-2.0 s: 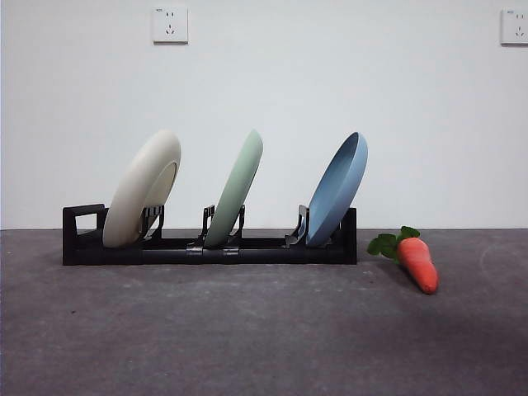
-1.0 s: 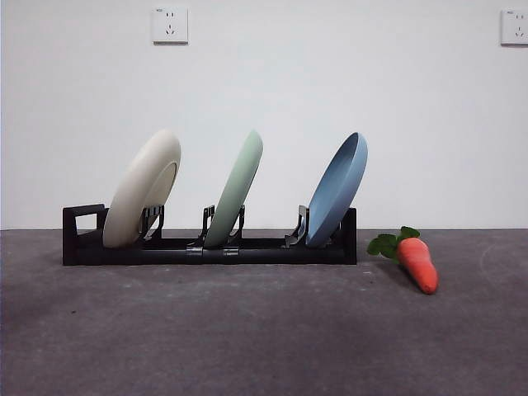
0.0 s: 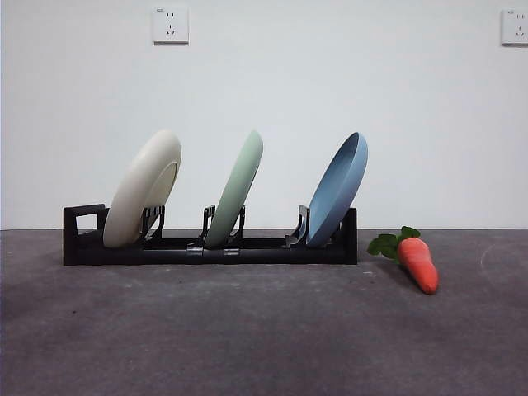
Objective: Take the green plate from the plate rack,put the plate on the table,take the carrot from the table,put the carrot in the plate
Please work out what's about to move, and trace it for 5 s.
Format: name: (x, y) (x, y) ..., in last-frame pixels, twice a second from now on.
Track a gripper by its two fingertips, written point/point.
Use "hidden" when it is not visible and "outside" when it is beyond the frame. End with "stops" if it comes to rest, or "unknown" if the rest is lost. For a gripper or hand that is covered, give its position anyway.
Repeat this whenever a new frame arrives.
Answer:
green plate: (234, 189) (234, 189) (234, 189) (234, 189) (236, 186) (228, 92) (199, 83) (222, 235) (237, 294) stops
left gripper: outside (122, 43)/(172, 3) (223, 132)/(276, 124) (229, 161)/(277, 158) (250, 157)/(266, 158) (246, 52)/(253, 53) (234, 57)/(242, 54) (260, 244)/(268, 235) (281, 342)/(290, 324) (276, 127)/(338, 125) outside
right gripper: outside outside outside outside outside outside outside outside outside (447, 74)/(522, 116) (392, 231)/(463, 245)

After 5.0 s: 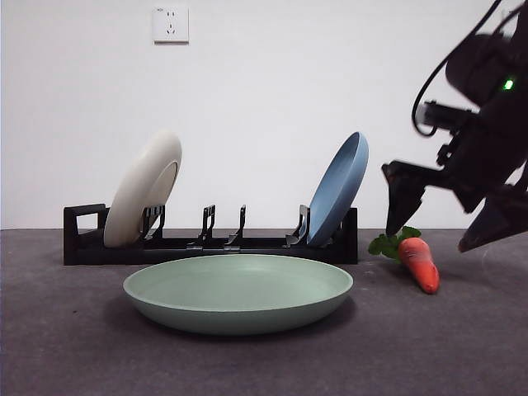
orange carrot with green leaves: (408, 257) (413, 256) (374, 140) (236, 246) (234, 272) stops
right gripper: (389, 237)/(460, 250) (404, 257)/(434, 254) (362, 141)/(399, 135) (224, 250)/(261, 241) (240, 236)/(286, 243) (305, 61)/(395, 137) (509, 37)/(526, 87) outside outside outside outside

